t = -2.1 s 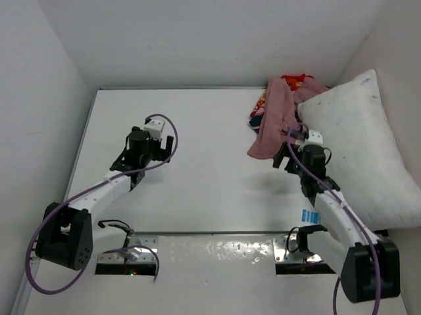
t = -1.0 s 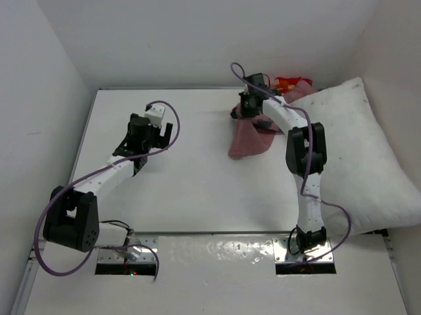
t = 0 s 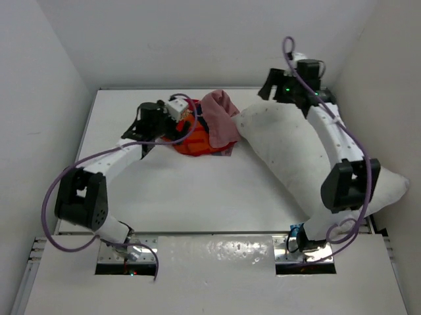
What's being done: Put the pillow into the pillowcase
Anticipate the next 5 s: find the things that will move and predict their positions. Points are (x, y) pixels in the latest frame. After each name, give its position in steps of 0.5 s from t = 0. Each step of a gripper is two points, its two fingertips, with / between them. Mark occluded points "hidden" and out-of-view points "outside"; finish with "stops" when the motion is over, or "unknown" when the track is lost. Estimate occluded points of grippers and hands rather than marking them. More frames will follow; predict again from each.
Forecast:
white pillow: (314, 161) (314, 161) (314, 160) (303, 147) (294, 143) (288, 140) stops
pink and red patterned pillowcase: (205, 127) (204, 127) (203, 125) (184, 91) (159, 120) (140, 142) (140, 142) (140, 142) (147, 135) (188, 112) (192, 131)
robot's left gripper: (171, 118)/(188, 133) (214, 114)/(228, 128) (224, 118)/(225, 119) (124, 12)/(127, 12) (168, 81)/(185, 97) (153, 93)/(156, 95) (102, 119)/(125, 123) (116, 122)/(117, 122) (99, 114)/(116, 116) (112, 79)/(132, 83) (144, 98)/(160, 109)
robot's right gripper: (257, 93)/(275, 96) (276, 119)/(300, 123) (286, 126)/(287, 126) (279, 96)/(279, 96) (256, 86)/(276, 90) (227, 92)/(228, 92) (191, 136)/(208, 130) (202, 141)/(202, 141) (192, 109)/(192, 109) (191, 50)/(194, 47) (186, 88)/(199, 77)

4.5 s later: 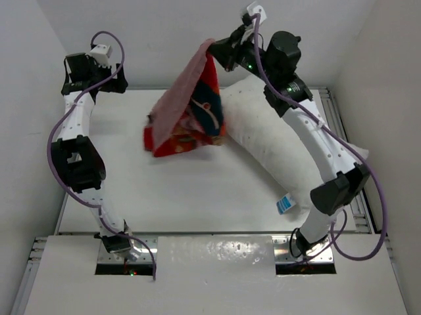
pink and red patterned pillowcase: (187, 110) (192, 129) (196, 148) (183, 133) (162, 116) (154, 125) (145, 135) (150, 139) (148, 145) (153, 140) (175, 131)
robot's left gripper: (108, 80)/(129, 84) (138, 95)/(156, 105) (166, 151)/(173, 167) (153, 154)/(154, 156) (127, 73)/(129, 75) (100, 109)/(102, 111) (96, 116)/(105, 125) (163, 112)/(170, 135) (170, 124)/(176, 142) (165, 105)/(166, 106) (163, 91)/(163, 93)
robot's right gripper: (205, 47)/(206, 46) (176, 96)/(189, 81) (228, 91)/(242, 92) (236, 100)/(241, 101) (237, 94)/(237, 94) (229, 89)/(238, 91) (233, 90)/(250, 95) (253, 98)/(273, 101) (257, 104)/(279, 106) (273, 107)/(273, 107) (253, 86)/(272, 85)

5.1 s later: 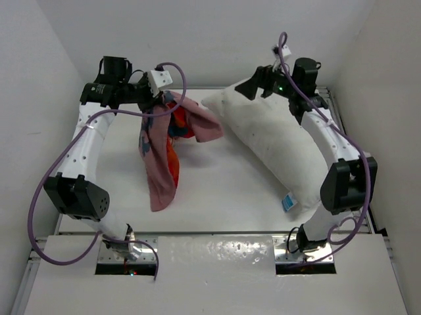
pink and red patterned pillowcase: (171, 140) (169, 140) (183, 143) (196, 141) (198, 137) (181, 134) (163, 132) (155, 131) (154, 132) stops
robot's left gripper: (163, 98)/(164, 101) (166, 96)/(167, 98) (155, 109)/(167, 131) (153, 159)/(164, 177) (164, 164)/(166, 165) (85, 121)/(99, 126) (157, 99)/(163, 109) (181, 113)/(194, 133) (192, 110)/(193, 111) (151, 94)/(172, 111) (159, 111)/(178, 122)
robot's right gripper: (237, 87)/(251, 81) (199, 119)/(207, 113) (216, 99)/(217, 99) (229, 84)/(230, 83) (233, 84)/(233, 84) (210, 104)/(211, 104) (193, 99)/(193, 99) (194, 94)/(194, 94) (188, 98)/(189, 98) (195, 127)/(196, 126) (207, 190)/(209, 184)

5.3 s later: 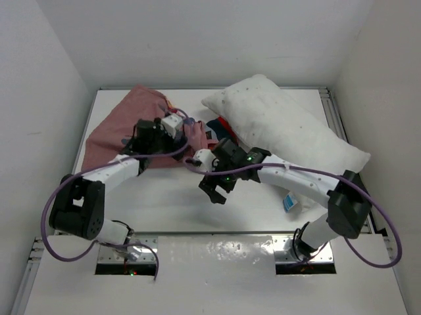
pink and red patterned pillowcase: (149, 133) (148, 133) (148, 133) (148, 136) (148, 139) (149, 139) (154, 132) (164, 123) (164, 139) (163, 148) (167, 148)
robot's left gripper: (171, 135)/(189, 148) (189, 132)/(205, 151) (200, 137)/(201, 138) (174, 166)/(175, 179) (169, 148)/(176, 172) (192, 135)/(199, 153) (183, 100)/(184, 102) (163, 133)/(166, 160) (172, 137)/(178, 160) (188, 152)/(193, 174) (187, 157)/(188, 158)
robot's right gripper: (213, 200)/(222, 180) (221, 148)/(239, 144) (223, 136)/(238, 138) (212, 137)/(226, 139) (207, 144)/(207, 144) (210, 131)/(211, 131) (231, 108)/(231, 108) (219, 117)/(220, 117) (218, 138)/(218, 138) (223, 141)/(223, 141) (223, 142)/(235, 144)

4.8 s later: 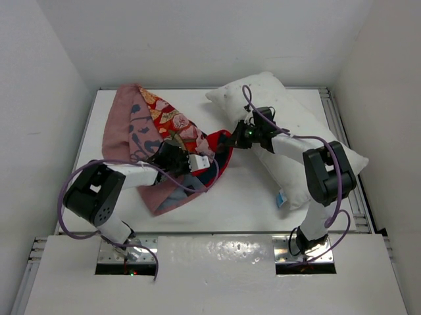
white pillow: (290, 137) (290, 137) (293, 139) (286, 148) (266, 167) (265, 170) (264, 173) stops
pink and red patterned pillowcase: (163, 148) (172, 148) (172, 146) (172, 145) (170, 146) (170, 146) (170, 146) (168, 145) (166, 145) stops
robot's left gripper: (188, 163)/(189, 167) (187, 123)/(188, 124) (189, 120)/(190, 121) (191, 116)/(192, 117) (190, 117)/(192, 118) (192, 119)/(193, 120) (191, 118)/(192, 119) (197, 109)/(198, 110) (191, 114)/(192, 115) (209, 118)/(211, 123) (173, 100)/(184, 112)
robot's right gripper: (225, 144)/(226, 144) (237, 114)/(259, 113) (258, 111)/(259, 110) (262, 114)/(263, 114) (237, 158)/(246, 150) (230, 87)/(248, 85) (219, 124)/(220, 124) (213, 132)/(213, 132) (216, 125)/(217, 125) (217, 121)/(224, 120) (229, 109)/(241, 105)

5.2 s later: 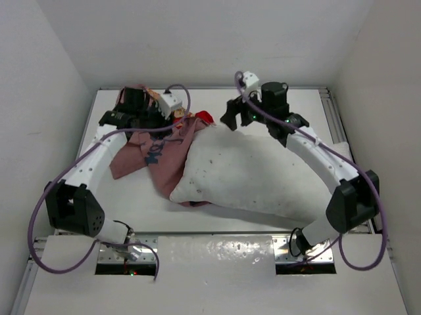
white pillow: (262, 174) (263, 176) (270, 171) (272, 165) (270, 161) (272, 157) (272, 157) (271, 160) (269, 160) (267, 164) (267, 159)
pink and red patterned pillowcase: (164, 146) (162, 143) (162, 143) (162, 135) (160, 135) (162, 136) (160, 139) (160, 141) (160, 141) (160, 139) (161, 131)
robot's left gripper: (167, 125)/(173, 132) (167, 157)/(179, 172) (178, 167)/(178, 168) (182, 135)/(182, 136) (189, 145)/(189, 146) (182, 153)/(182, 154) (200, 134)/(200, 135) (193, 120)/(201, 134) (203, 97)/(212, 108) (208, 107)/(209, 108) (233, 103)/(233, 104)
robot's right gripper: (221, 119)/(236, 109) (209, 174)/(221, 154) (220, 147)/(221, 146) (223, 136)/(224, 135) (222, 128)/(223, 128) (226, 126)/(226, 127) (222, 127)/(223, 127) (215, 134)/(231, 129) (228, 93)/(243, 94) (226, 128)/(226, 128) (229, 111)/(229, 111)

